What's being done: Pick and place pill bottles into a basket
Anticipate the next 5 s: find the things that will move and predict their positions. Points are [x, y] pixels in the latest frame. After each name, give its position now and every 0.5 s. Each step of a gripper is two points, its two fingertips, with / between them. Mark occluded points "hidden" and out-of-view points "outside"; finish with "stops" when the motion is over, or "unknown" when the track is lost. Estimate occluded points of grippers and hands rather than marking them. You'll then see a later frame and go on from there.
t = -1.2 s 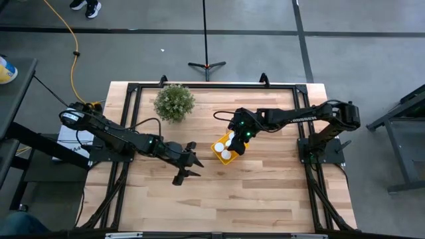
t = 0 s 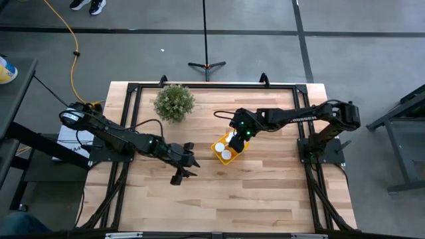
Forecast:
robot's left gripper: [199, 167]/[196, 176] [199, 167]/[196, 176] [202, 154]/[200, 165] [199, 132]/[198, 140] [180, 136]/[180, 137] [170, 136]/[170, 137] [169, 136]/[169, 138] [170, 139]/[169, 140] stops
robot's right gripper: [228, 146]/[232, 140] [230, 149]/[234, 143] [227, 133]/[231, 123] [243, 131]/[246, 120] [245, 131]/[249, 120] [256, 130]/[256, 129] [263, 126]/[263, 126] [265, 128]/[265, 128] stops

